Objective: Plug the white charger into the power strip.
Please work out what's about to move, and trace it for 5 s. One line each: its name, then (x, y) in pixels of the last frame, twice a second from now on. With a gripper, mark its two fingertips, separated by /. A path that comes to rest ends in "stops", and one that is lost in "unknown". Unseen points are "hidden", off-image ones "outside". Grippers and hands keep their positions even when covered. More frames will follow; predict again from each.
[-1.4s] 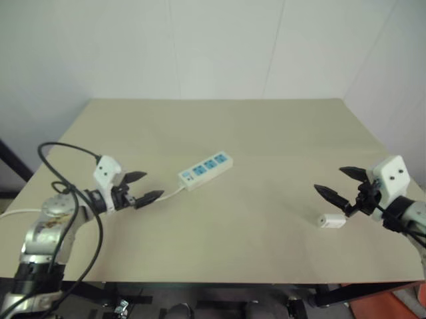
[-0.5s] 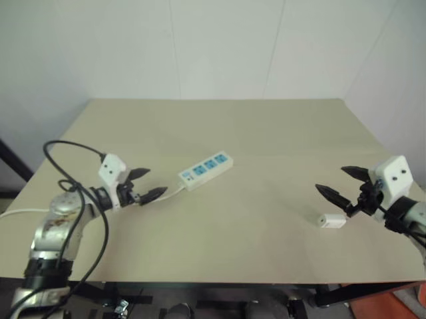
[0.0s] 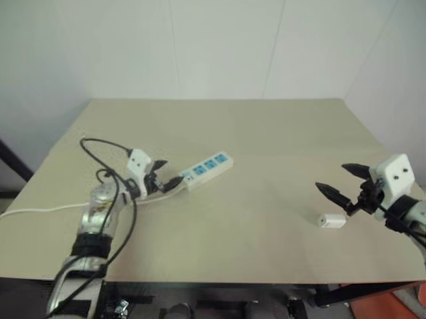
white power strip with blue sockets: (206, 171) (205, 170) (205, 169) (206, 170) (217, 187) (236, 212) (241, 218) (242, 218) (245, 219) (249, 219) (253, 217)
left gripper: (168, 161)/(184, 176) (174, 165)/(190, 178) (181, 169)/(195, 181) (185, 173)/(198, 185) (191, 183)/(201, 200) (207, 201)/(212, 224) (217, 204)/(219, 230) (220, 204)/(221, 230) (222, 205)/(223, 230) (225, 205)/(227, 228) (229, 203)/(231, 226)
right gripper: (341, 165)/(315, 183) (336, 166)/(311, 184) (331, 166)/(307, 185) (328, 166)/(305, 185) (328, 166)/(305, 185) (328, 166)/(306, 186) (330, 167)/(307, 187) (331, 166)/(308, 186) (343, 164)/(321, 186) (356, 165)/(341, 191) (333, 193)/(333, 221)

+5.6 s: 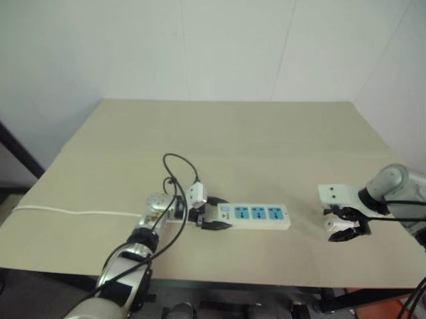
white power strip with blue sockets: (254, 217) (252, 216) (250, 215) (250, 217) (248, 219) (244, 219) (244, 220) (243, 220) (243, 220) (241, 220) (238, 220)
white charger: (339, 225) (337, 223) (318, 210) (258, 180) (223, 197) (227, 202) (228, 203) (229, 203) (230, 203) (229, 203) (226, 204)
left gripper: (230, 203)/(232, 226) (228, 203)/(231, 226) (226, 203)/(229, 225) (226, 204)/(228, 227) (222, 204)/(226, 229) (220, 205)/(223, 229) (220, 205)/(222, 230) (219, 206)/(222, 230) (218, 206)/(222, 230) (217, 206)/(220, 230) (214, 206)/(218, 230)
right gripper: (324, 213)/(328, 240) (324, 215)/(324, 233) (307, 206)/(307, 219) (247, 169)/(246, 178) (214, 185)/(212, 193) (219, 190)/(216, 199) (220, 191)/(218, 200) (221, 191)/(219, 200) (222, 192)/(220, 200) (221, 193)/(219, 201) (218, 192)/(215, 201)

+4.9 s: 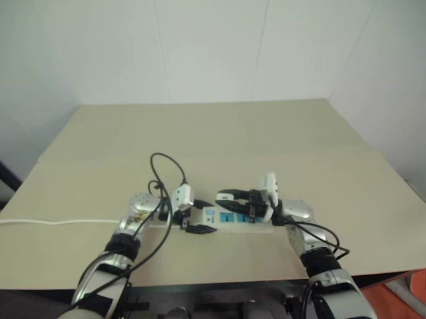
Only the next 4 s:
white power strip with blue sockets: (238, 220) (238, 220) (233, 222) (230, 224) (228, 224) (225, 225) (226, 225) (228, 226) (231, 225)
white charger: (226, 203) (227, 205) (221, 208) (218, 210) (217, 212) (214, 214) (216, 214) (218, 214) (220, 213)
left gripper: (214, 206)/(218, 230) (215, 206)/(218, 231) (209, 208)/(212, 232) (206, 210)/(209, 234) (204, 211)/(207, 235) (201, 212)/(205, 237) (203, 213)/(206, 237) (205, 212)/(209, 237) (207, 211)/(210, 240)
right gripper: (218, 192)/(215, 201) (220, 194)/(217, 203) (213, 197)/(210, 207) (210, 199)/(208, 210) (210, 202)/(208, 212) (206, 204)/(205, 215) (210, 205)/(206, 217) (213, 203)/(210, 225) (234, 199)/(231, 223)

